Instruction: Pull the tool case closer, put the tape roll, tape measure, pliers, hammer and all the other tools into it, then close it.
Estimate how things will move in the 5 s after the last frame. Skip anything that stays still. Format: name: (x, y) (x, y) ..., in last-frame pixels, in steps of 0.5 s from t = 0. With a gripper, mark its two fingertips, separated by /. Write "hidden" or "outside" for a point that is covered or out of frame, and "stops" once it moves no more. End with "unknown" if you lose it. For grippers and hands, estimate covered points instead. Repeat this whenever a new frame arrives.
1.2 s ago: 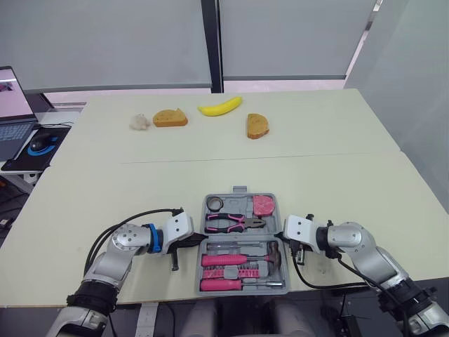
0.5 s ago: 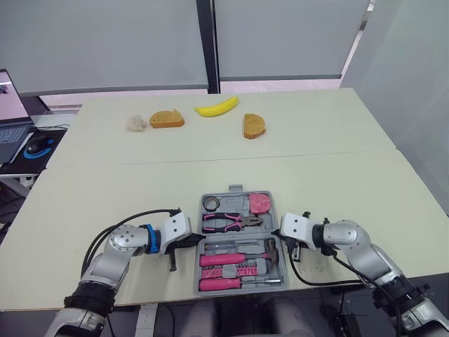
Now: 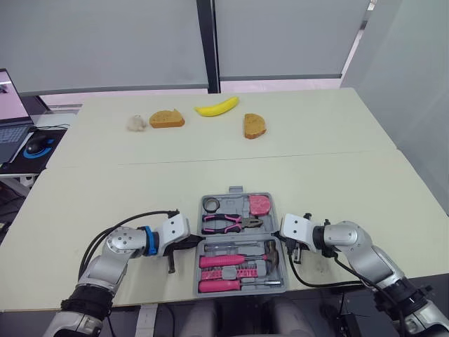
black tape roll: (211, 205) (213, 204) (213, 204) (213, 204) (213, 204) (213, 204) (209, 205) (202, 205) (196, 206) (195, 212) (195, 220)
pink tape measure: (260, 205) (262, 205) (262, 205) (262, 205) (262, 205) (262, 205) (258, 203) (253, 201) (247, 198) (251, 204) (257, 212)
pink and black pliers: (232, 223) (234, 223) (234, 223) (234, 223) (234, 223) (234, 223) (230, 223) (225, 224) (220, 224) (220, 226) (221, 229)
left gripper: (206, 238)/(204, 239) (191, 234)/(189, 236) (220, 258)/(219, 260) (231, 267)/(230, 269) (234, 271)/(232, 273) (235, 273)/(234, 275) (235, 275)/(233, 277) (233, 276)/(232, 278) (232, 278)/(230, 280) (214, 283)/(213, 286) (192, 289)/(191, 292)
right gripper: (272, 234)/(273, 235) (294, 227)/(295, 230) (294, 227)/(296, 229) (291, 224)/(293, 223) (284, 217)/(287, 214) (267, 211)/(270, 210) (256, 207)/(259, 208) (249, 204)/(252, 206) (241, 201)/(245, 204) (243, 212)/(245, 204) (247, 225)/(247, 205)

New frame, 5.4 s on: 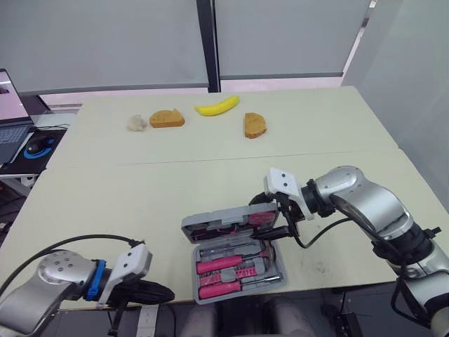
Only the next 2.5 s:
grey tool case: (236, 253) (239, 258) (242, 263) (245, 264) stops
left gripper: (175, 294)/(173, 298) (184, 281)/(183, 284) (193, 267)/(192, 270) (200, 256)/(199, 259) stops
right gripper: (250, 236)/(248, 206) (268, 248)/(267, 231) (285, 260)/(286, 257) (285, 260)/(287, 262) (287, 260)/(289, 262) (288, 258)/(290, 260)

